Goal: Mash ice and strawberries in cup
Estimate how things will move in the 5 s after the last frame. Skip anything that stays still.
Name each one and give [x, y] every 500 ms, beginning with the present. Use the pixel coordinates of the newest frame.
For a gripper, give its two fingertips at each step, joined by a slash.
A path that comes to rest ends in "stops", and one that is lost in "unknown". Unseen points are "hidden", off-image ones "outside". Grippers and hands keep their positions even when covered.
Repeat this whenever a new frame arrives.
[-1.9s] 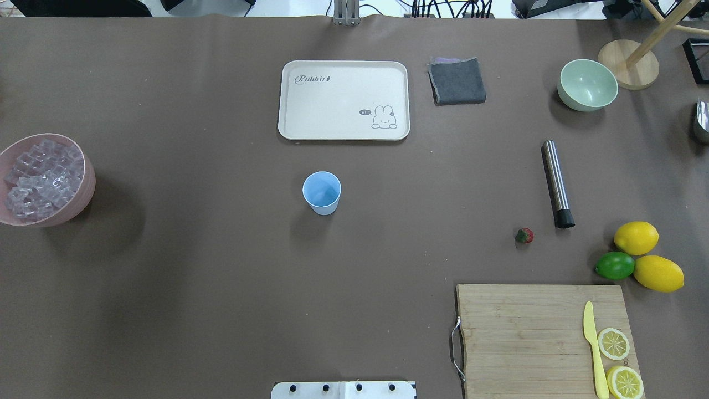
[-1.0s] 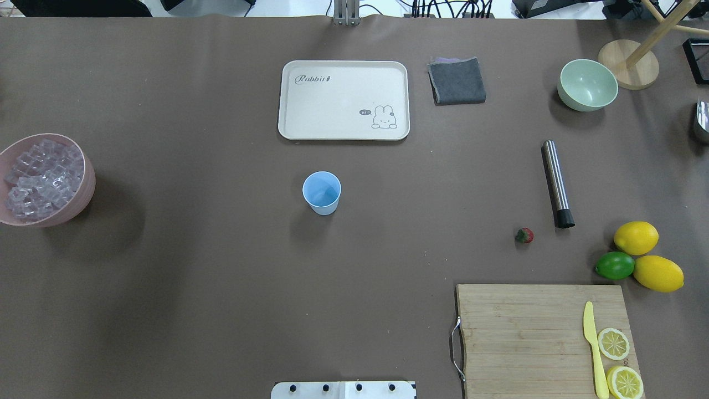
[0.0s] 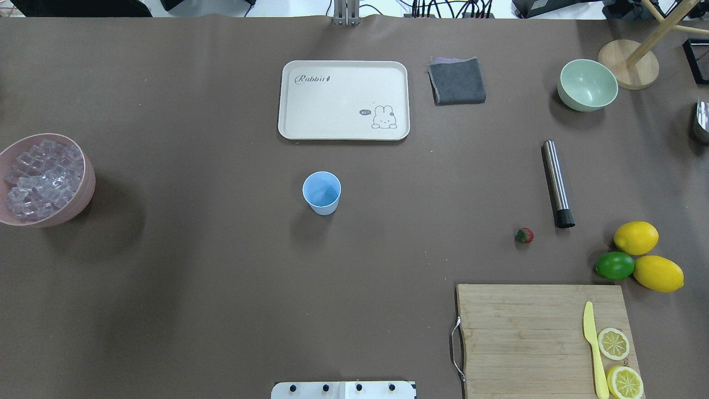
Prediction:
robot's left gripper: outside outside outside outside outside outside outside/[6, 184] outside/[17, 191] [13, 163]/[31, 190] [15, 166]/[31, 191] [18, 171]/[31, 190]

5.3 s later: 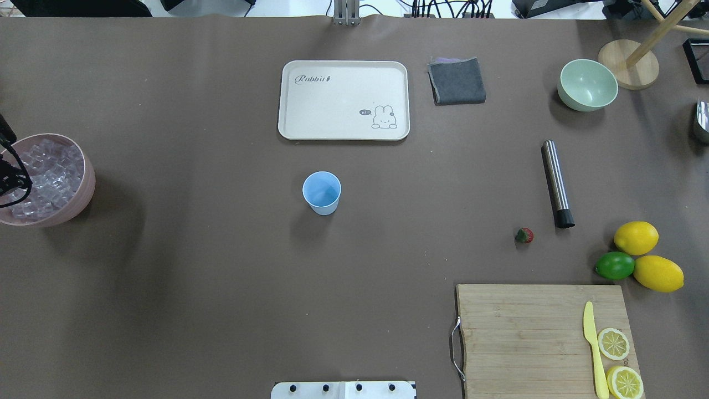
clear ice cube: [23, 186] [31, 184] [113, 185] [203, 186] [283, 188] [311, 194] [321, 197] stops
robot's left gripper: [22, 176]/[29, 186] [31, 176]/[36, 183] [93, 156]/[100, 162] [206, 172]/[214, 177] [276, 182]/[285, 185] [302, 187]/[311, 190] [304, 186]/[324, 192] [256, 166]/[295, 176] [142, 170]/[178, 186] [49, 190]/[87, 205] [12, 206]/[57, 204]
robot's right gripper: outside outside outside outside outside outside outside [707, 168]/outside [695, 170]/outside stops

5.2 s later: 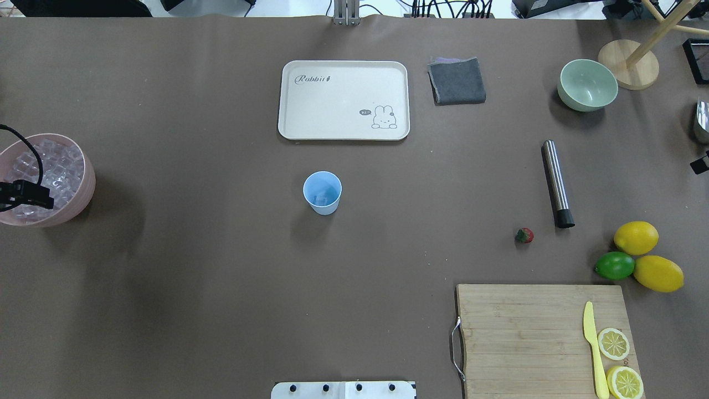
clear ice cube: [41, 211] [41, 211] [41, 211] [41, 211] [41, 211] [41, 211] [41, 213] [36, 214] [39, 195] [109, 164] [229, 161]
robot's left gripper: [7, 207]/[52, 205] [8, 206]/[45, 210] [5, 206]/[35, 213] [9, 202]/[38, 210] [9, 200]/[40, 209] [10, 201]/[42, 210] [20, 206]/[48, 214] [34, 214]/[45, 218] [28, 195]/[39, 199] [98, 155]/[110, 157] [230, 160]/[242, 161]
robot's right gripper: [694, 170]/outside [695, 171]/outside [695, 173]/outside [696, 173]/outside [697, 174]/outside [700, 179]/outside [704, 184]/outside outside stops

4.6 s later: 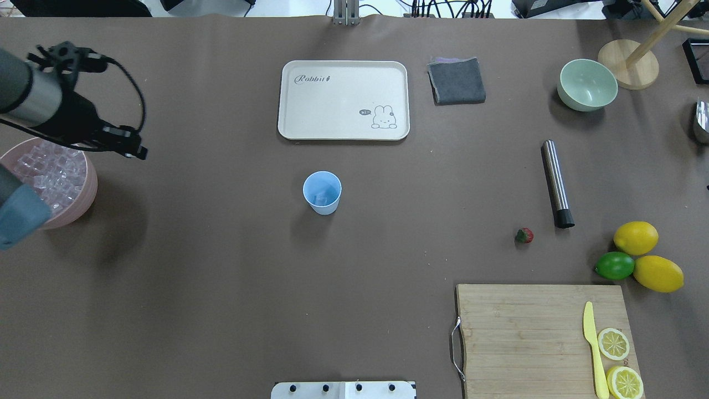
clear ice cube: [133, 155] [255, 164] [314, 174] [323, 192] [328, 196] stops
robot's left gripper: [137, 153]/[149, 155] [260, 161]/[272, 161] [307, 174]/[319, 173] [312, 180]/[328, 180] [283, 158]/[318, 160] [182, 136]/[216, 146] [75, 133]/[111, 148] [17, 136]/[59, 149] [14, 144]/[55, 152] [22, 147]/[61, 152] [26, 147]/[66, 153]

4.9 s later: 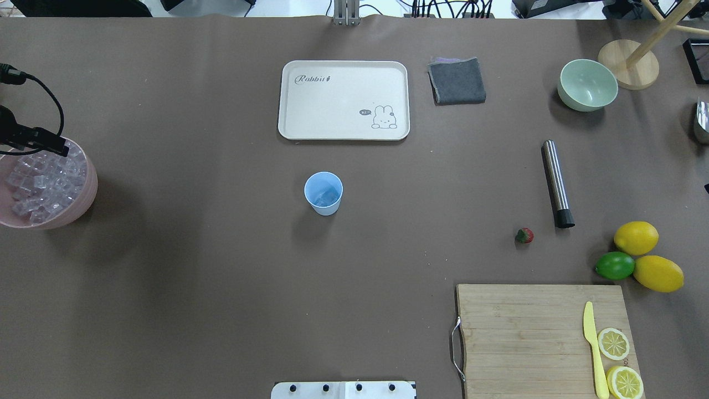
robot's left gripper: [26, 147]/[66, 153] [27, 148]/[67, 152] [31, 151]/[71, 154] [38, 155]/[77, 158] [59, 156]/[74, 157] [66, 153]/[66, 153] [38, 164]/[52, 166] [8, 180]/[41, 187] [15, 185]/[45, 199] [16, 183]/[39, 205] [16, 187]/[37, 210]
robot's right gripper: [708, 192]/outside [708, 192]/outside outside outside outside outside outside outside stops

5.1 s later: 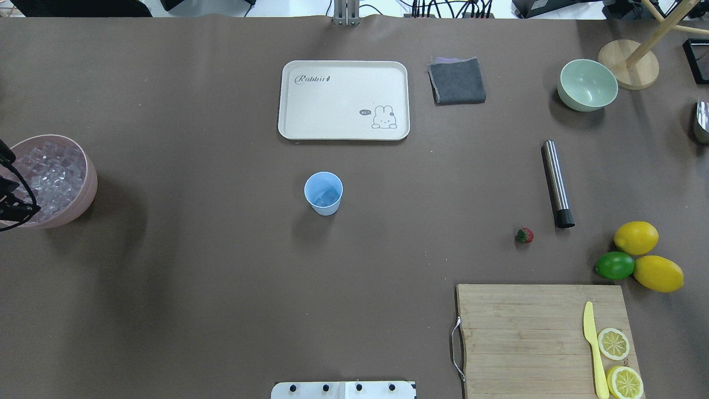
clear ice cube: [33, 211] [33, 213] [32, 212] [33, 209] [63, 189] [182, 178] [284, 194] [324, 194] stops
robot's left gripper: [17, 188]/[38, 211] [23, 194]/[40, 212] [31, 200]/[37, 207] [32, 200]/[39, 207] [51, 173]/[58, 179] [180, 167]/[189, 170] [293, 187]/[304, 189] [321, 186]/[331, 187] [323, 181]/[334, 182] [305, 172]/[342, 177] [279, 157]/[320, 163]
robot's right gripper: outside outside outside outside outside outside outside [669, 198]/[703, 187] [604, 202]/[637, 191] [553, 218]/[587, 205] [515, 231]/[549, 216]

